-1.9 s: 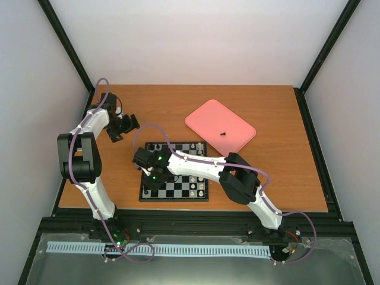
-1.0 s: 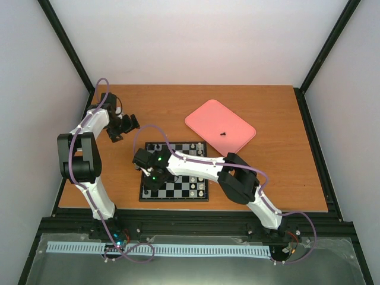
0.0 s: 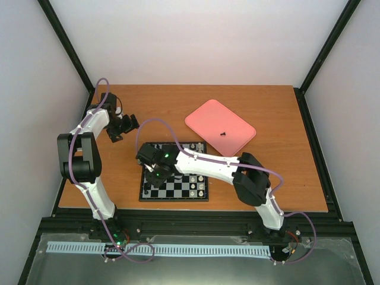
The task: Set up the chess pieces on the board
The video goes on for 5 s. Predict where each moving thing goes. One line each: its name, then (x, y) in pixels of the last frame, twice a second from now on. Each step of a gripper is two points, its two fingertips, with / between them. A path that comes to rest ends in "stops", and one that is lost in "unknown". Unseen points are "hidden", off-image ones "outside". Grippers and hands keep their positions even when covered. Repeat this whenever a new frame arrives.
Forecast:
robot's right gripper: (153, 181)/(159, 175) (193, 130)/(202, 127) (221, 130)/(227, 129) (221, 137)/(228, 134) (221, 135)/(226, 133) (224, 135)/(227, 134) (226, 135)/(226, 135) (226, 129)/(226, 129) (228, 124)/(228, 124) (223, 125)/(228, 126) (214, 111)/(226, 112)

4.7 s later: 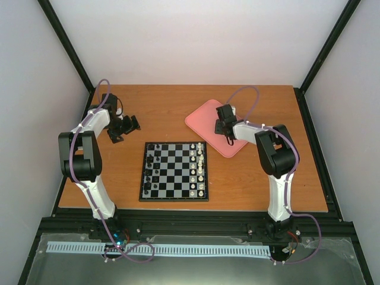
robot's right gripper: (220, 126)/(228, 127) (216, 111)/(224, 112) (223, 134)/(229, 135) (221, 128)/(226, 129) (223, 127)/(227, 128) (226, 127)/(226, 127) (224, 127)/(230, 127) (222, 114)/(228, 116) (219, 112)/(224, 114) (216, 115)/(221, 116) (217, 115)/(220, 116)

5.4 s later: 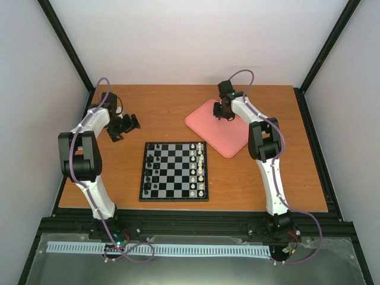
black pawn: (220, 118) (220, 118) (214, 101) (205, 89) (200, 78) (198, 77) (197, 76) (197, 75) (197, 75) (197, 75) (192, 86)
robot's left gripper: (123, 138)/(140, 127) (123, 137)/(139, 127) (129, 112)/(142, 100) (162, 88)/(170, 84) (186, 99)/(196, 99) (192, 83)/(198, 81) (195, 82)/(199, 80) (198, 79)/(199, 77) (198, 78)/(198, 78) (197, 78)/(197, 78) (193, 87)/(194, 87)
robot's right gripper: (217, 116)/(221, 116) (219, 116)/(220, 116) (215, 100)/(216, 101) (206, 83)/(206, 83) (200, 74)/(200, 75) (196, 75)/(197, 75) (196, 74)/(196, 75) (196, 73)/(196, 74) (196, 72)/(197, 73) (195, 71)/(198, 76) (195, 61)/(204, 74)

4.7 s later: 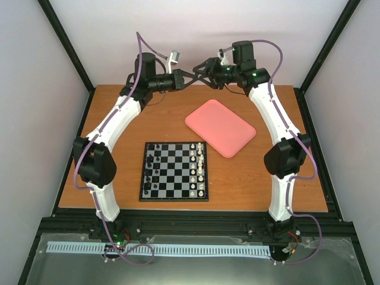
black pawn: (197, 75) (188, 95) (167, 135) (154, 165) (155, 186) hidden hidden hidden hidden hidden hidden
robot's left gripper: (196, 78)/(197, 78) (187, 98)/(188, 98) (164, 144)/(165, 143) (153, 168)/(154, 168) (152, 188)/(153, 188) (153, 195)/(154, 194) (153, 194)/(154, 194) (152, 197)/(153, 197) (152, 196)/(153, 196) (153, 198)/(154, 198) (152, 200)/(153, 200)
robot's right gripper: (194, 70)/(199, 78) (200, 54)/(212, 66) (211, 92)/(227, 100) (214, 99)/(231, 106) (216, 108)/(233, 114) (216, 112)/(233, 118) (216, 111)/(233, 117) (216, 112)/(233, 118) (217, 113)/(234, 119) (219, 113)/(236, 119) (220, 114)/(237, 120)

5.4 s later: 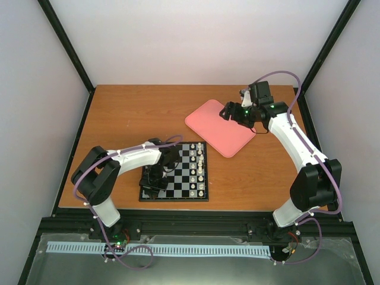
robot's left gripper: (152, 198)/(153, 198) (152, 196)/(153, 196) (152, 196)/(153, 196) (151, 195)/(154, 196) (151, 191)/(155, 192) (152, 175)/(162, 178) (137, 143)/(161, 141) (118, 130)/(138, 121) (121, 137)/(140, 128) stops
robot's right gripper: (220, 114)/(237, 120) (221, 114)/(237, 120) (221, 114)/(237, 120) (220, 115)/(237, 121) (220, 114)/(236, 120) (221, 115)/(237, 121) (208, 130)/(225, 131) (177, 173)/(190, 166) (159, 195)/(172, 184) (146, 196)/(159, 184) (141, 202)/(153, 190)

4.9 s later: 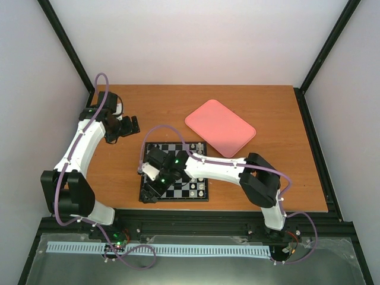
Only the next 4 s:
robot's right gripper: (143, 202)/(155, 189) (138, 202)/(149, 189) (140, 201)/(152, 187) (140, 201)/(152, 187) (141, 201)/(153, 188) (142, 202)/(154, 188) (144, 204)/(155, 190) (144, 203)/(155, 188) (149, 175)/(163, 161)

